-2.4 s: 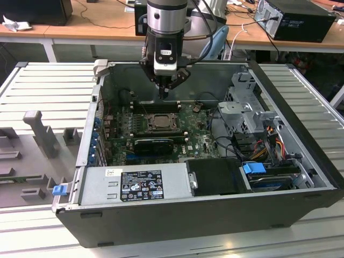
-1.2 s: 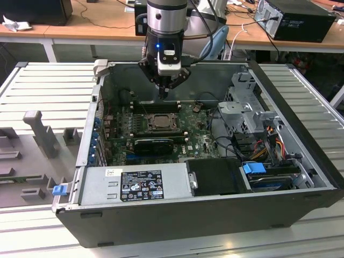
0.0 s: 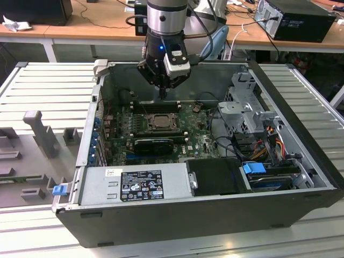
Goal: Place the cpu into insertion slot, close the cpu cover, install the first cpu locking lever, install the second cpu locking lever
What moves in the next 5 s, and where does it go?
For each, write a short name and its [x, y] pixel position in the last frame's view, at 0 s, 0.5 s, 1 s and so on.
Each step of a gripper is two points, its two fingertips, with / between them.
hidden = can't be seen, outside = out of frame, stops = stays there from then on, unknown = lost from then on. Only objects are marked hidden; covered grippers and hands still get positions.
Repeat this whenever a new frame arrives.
gripper: [163, 99]/[163, 99] [163, 99]/[162, 99] [162, 100]/[162, 100] [162, 100]/[162, 100] [161, 100]/[161, 100] [153, 101]/[153, 101] [147, 102]/[147, 102] [143, 104]/[143, 104] [138, 105]/[137, 105] [135, 105]/[135, 105] [134, 104]/[134, 104]

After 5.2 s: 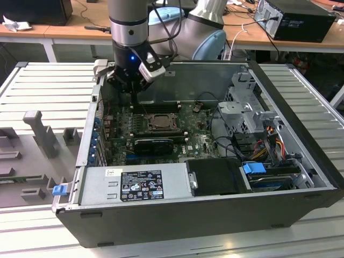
first metal CPU locking lever: [144, 109] [144, 109] [145, 109] [146, 108] [148, 108] [155, 109] [159, 110] stops
gripper: [134, 103]/[134, 103] [134, 102]/[134, 102] [136, 102]/[136, 102] [138, 102]/[138, 102] [144, 102]/[144, 102] [151, 102]/[150, 102] [157, 102]/[157, 102] [163, 101]/[162, 101] [163, 104]/[162, 104] [163, 106]/[162, 106] [163, 107]/[162, 107]

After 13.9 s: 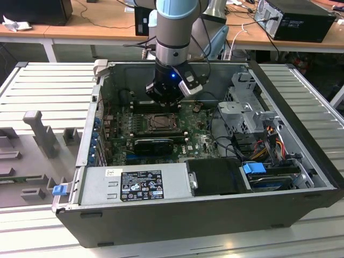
gripper: [166, 112]/[166, 112] [166, 112]/[166, 112] [167, 110]/[166, 110] [167, 111]/[166, 111] [167, 111]/[167, 111] [167, 111]/[167, 111] [167, 111]/[167, 111] [168, 113]/[167, 113] [168, 116]/[168, 116] stops

